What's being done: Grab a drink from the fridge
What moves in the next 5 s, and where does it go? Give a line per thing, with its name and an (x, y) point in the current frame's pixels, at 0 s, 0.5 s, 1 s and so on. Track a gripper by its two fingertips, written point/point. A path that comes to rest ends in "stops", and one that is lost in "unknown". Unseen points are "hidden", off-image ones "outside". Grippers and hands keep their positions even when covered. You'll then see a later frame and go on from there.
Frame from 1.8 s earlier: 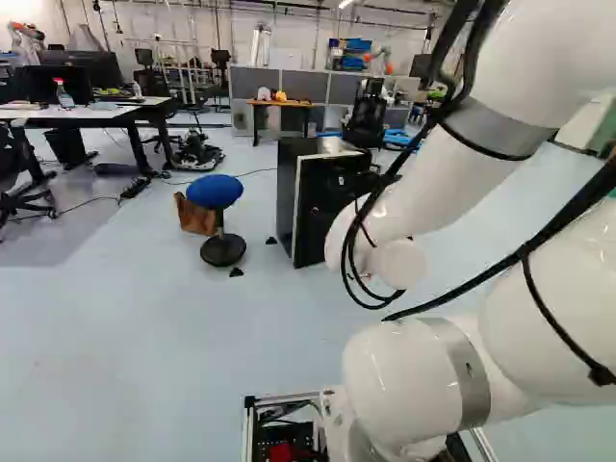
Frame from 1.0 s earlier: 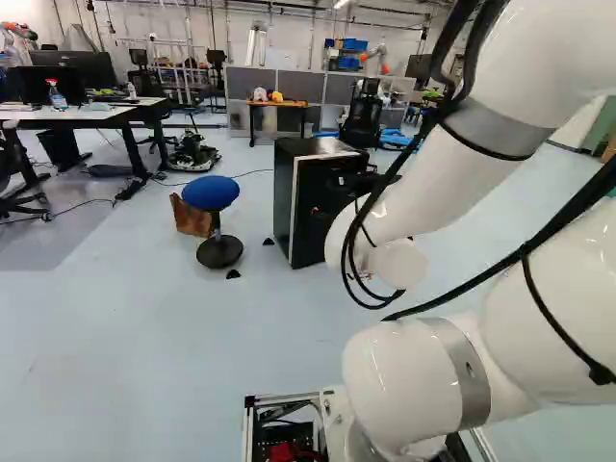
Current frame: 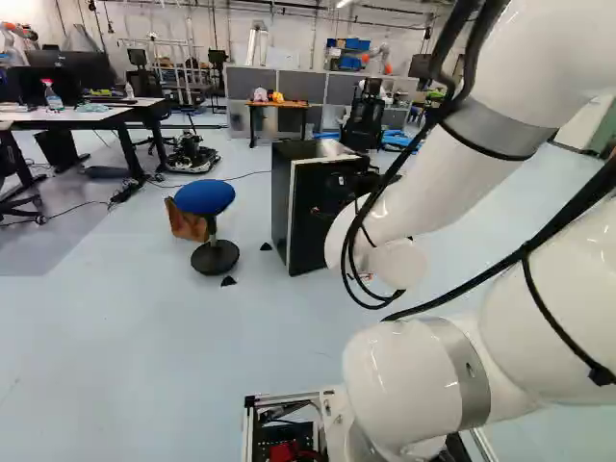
black mini fridge door: (327, 215) (326, 218) (332, 223) (338, 227) (345, 233) (351, 239) (358, 246) (366, 252) (370, 256) stops

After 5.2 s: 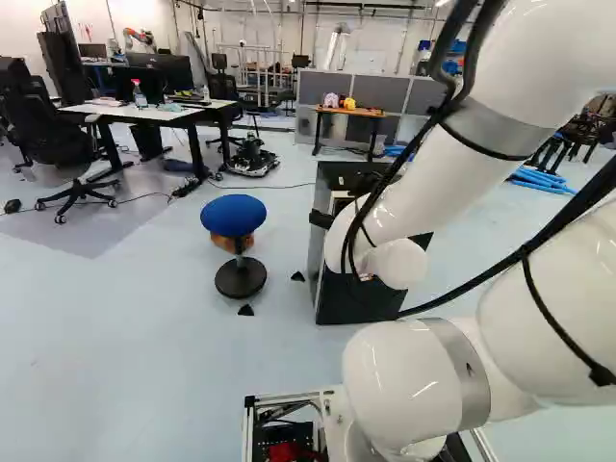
robot's right gripper: (315, 209)/(357, 209) (315, 209)/(357, 209) (315, 209)/(357, 209) (315, 209)/(357, 209) (314, 208)/(356, 208) (309, 204)/(350, 206) (304, 201)/(344, 207) (301, 206)/(339, 215) (301, 208)/(338, 218) (305, 210)/(340, 222) (310, 212)/(345, 225)

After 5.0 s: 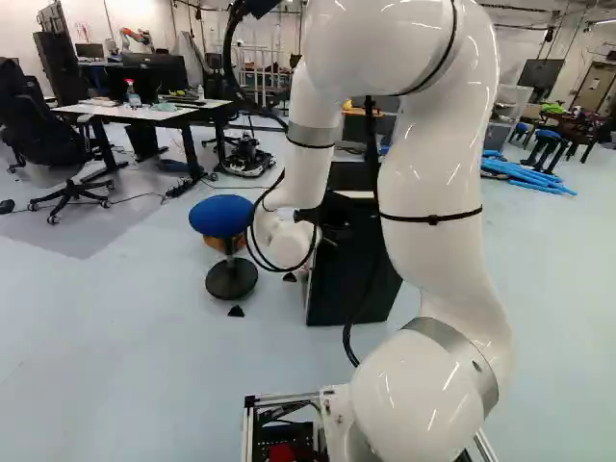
robot's right gripper: (310, 212)/(345, 225) (309, 210)/(343, 223) (310, 208)/(344, 222) (313, 205)/(346, 220) (314, 204)/(346, 219) (316, 203)/(348, 218) (318, 203)/(350, 218) (319, 205)/(352, 220) (320, 204)/(353, 219) (323, 202)/(355, 217) (327, 206)/(361, 222)

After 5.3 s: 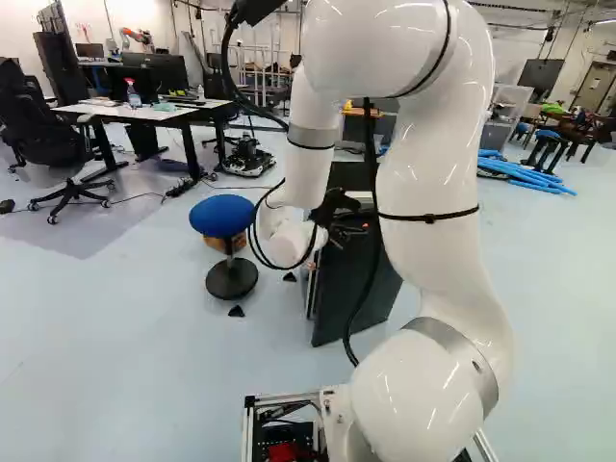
black mini fridge door: (365, 269) (367, 272) (370, 276) (373, 280) (381, 286) (390, 290) (398, 293) (406, 295) (415, 297) (426, 298) (438, 298)
robot's right gripper: (331, 209)/(364, 226) (338, 215)/(373, 233) (346, 222)/(383, 242) (356, 230)/(394, 252) (370, 239)/(410, 265) (388, 251)/(431, 281) (409, 263)/(457, 299) (424, 266)/(468, 310) (435, 263)/(469, 309) (447, 260)/(470, 307) (455, 257)/(468, 301)

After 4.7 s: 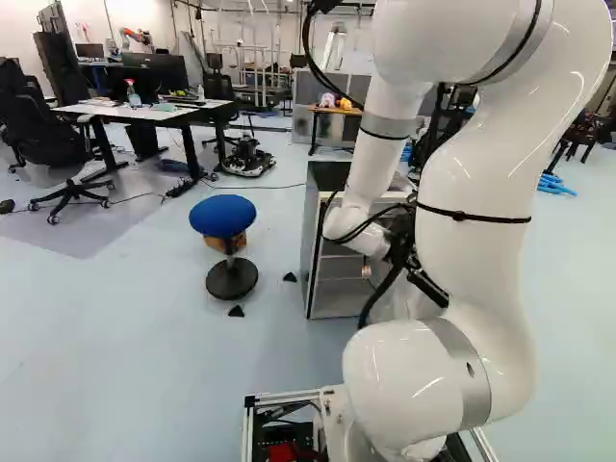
black mini fridge door: (431, 298) (443, 297) (454, 295) (464, 292) (471, 289) (477, 286) stops
robot's right gripper: (452, 258)/(470, 304) (459, 257)/(468, 300) (475, 261)/(474, 303) (488, 259)/(482, 299) (496, 255)/(488, 292) (500, 246)/(495, 283) (491, 238)/(498, 277) (477, 231)/(498, 269) (464, 225)/(495, 261) (451, 222)/(489, 254) (439, 221)/(481, 248)

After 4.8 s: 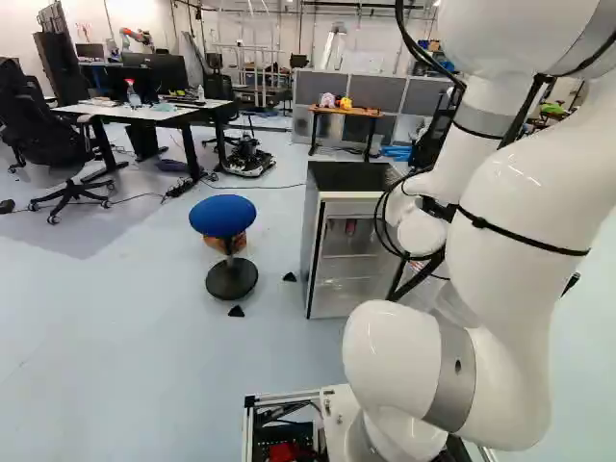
robot's right gripper: (444, 221)/(485, 250) (431, 222)/(476, 246) (415, 222)/(460, 240) (394, 223)/(437, 233) (375, 228)/(416, 230) (357, 242)/(394, 237) (351, 250)/(385, 244) (348, 255)/(381, 250) (344, 255)/(375, 250) (341, 252)/(371, 248) (339, 249)/(368, 246)

